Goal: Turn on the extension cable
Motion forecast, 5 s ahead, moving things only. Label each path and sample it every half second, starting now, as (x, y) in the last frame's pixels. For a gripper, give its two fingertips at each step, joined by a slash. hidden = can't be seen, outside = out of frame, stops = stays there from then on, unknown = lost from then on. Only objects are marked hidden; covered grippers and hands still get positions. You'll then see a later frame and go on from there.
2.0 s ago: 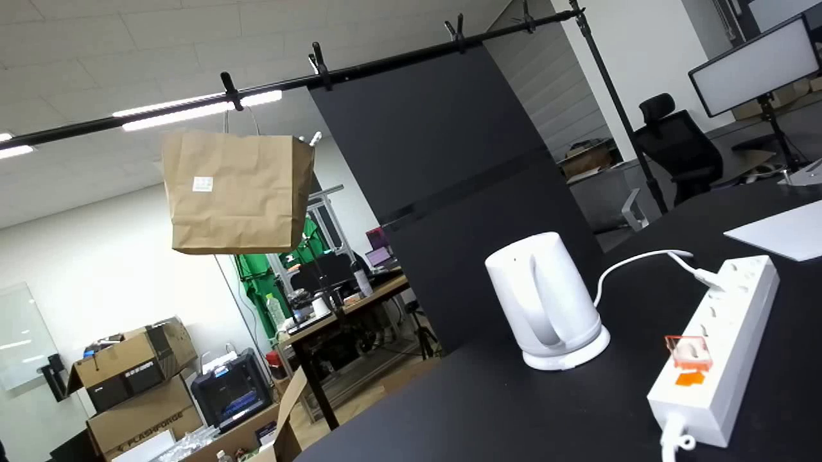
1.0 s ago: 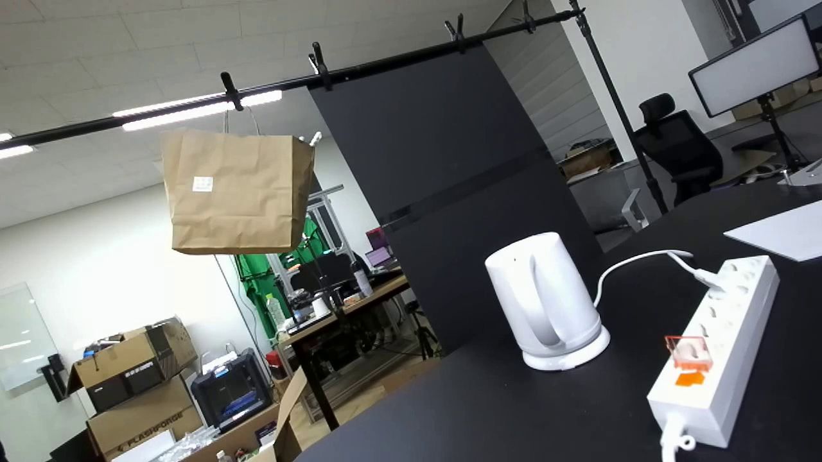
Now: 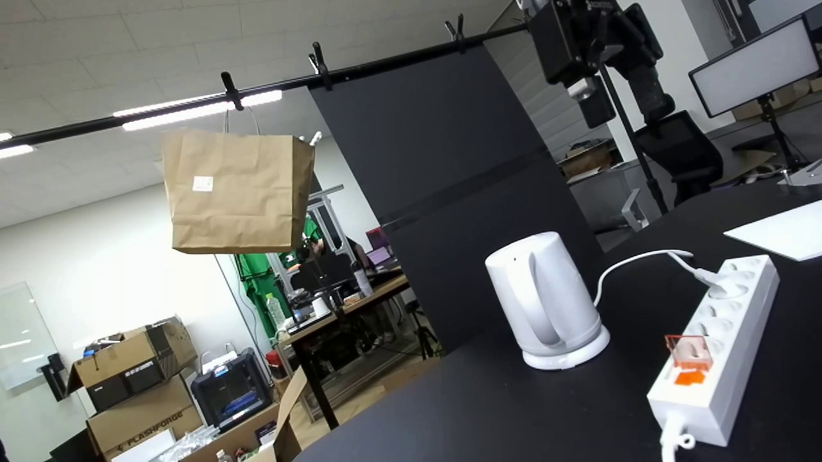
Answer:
gripper: (650, 109)/(604, 120) (649, 105)/(603, 116) (643, 113)/(597, 125) (614, 167)/(579, 180) (597, 229)/(585, 237) (618, 283)/(618, 284) (647, 312)/(647, 312) (662, 331)/(661, 331) (655, 338)/(655, 338) (665, 345)/(665, 345) (667, 348)/(667, 349)

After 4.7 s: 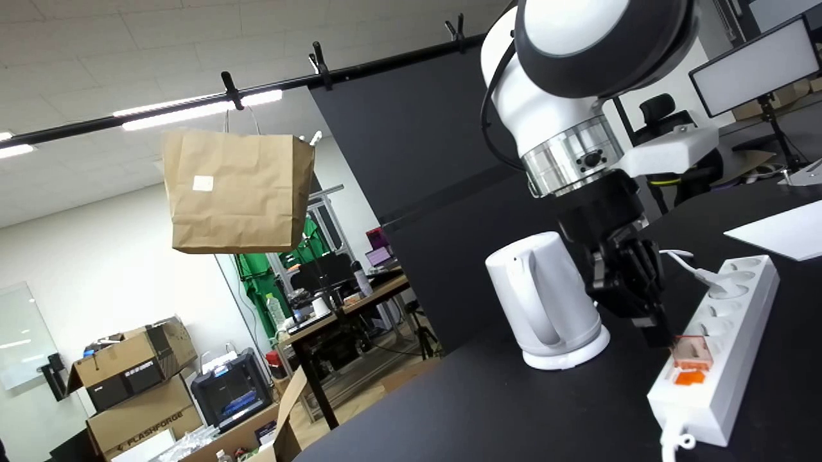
gripper: (665, 345)/(665, 346) (671, 351)/(670, 352) (676, 355)/(675, 356) (685, 372)/(684, 373) (688, 378)/(688, 379) (687, 377)/(687, 378) (687, 378)/(687, 378) (686, 378)/(686, 379) (674, 381)/(674, 381) (664, 378)/(664, 378) (664, 357)/(663, 357)

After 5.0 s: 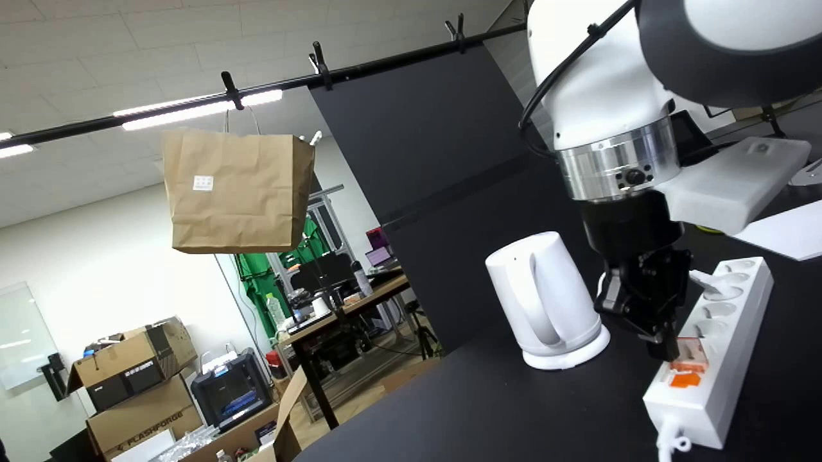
gripper: (664, 357)/(663, 357) (690, 347)/(690, 348) (704, 335)/(704, 335) (703, 331)/(703, 332) (703, 332)/(703, 332) (706, 339)/(706, 339) (699, 358)/(698, 359) (692, 372)/(692, 372) stops

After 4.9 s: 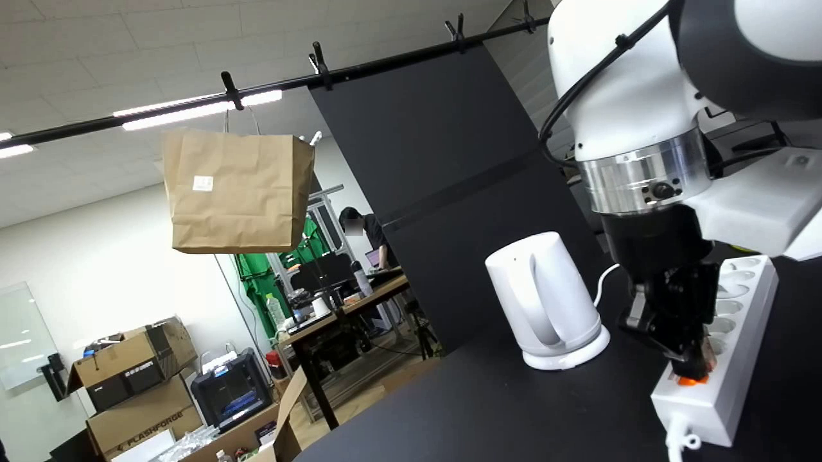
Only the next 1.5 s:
gripper: (692, 375)/(692, 376) (691, 374)/(690, 374) (642, 350)/(642, 351) (631, 318)/(607, 336)

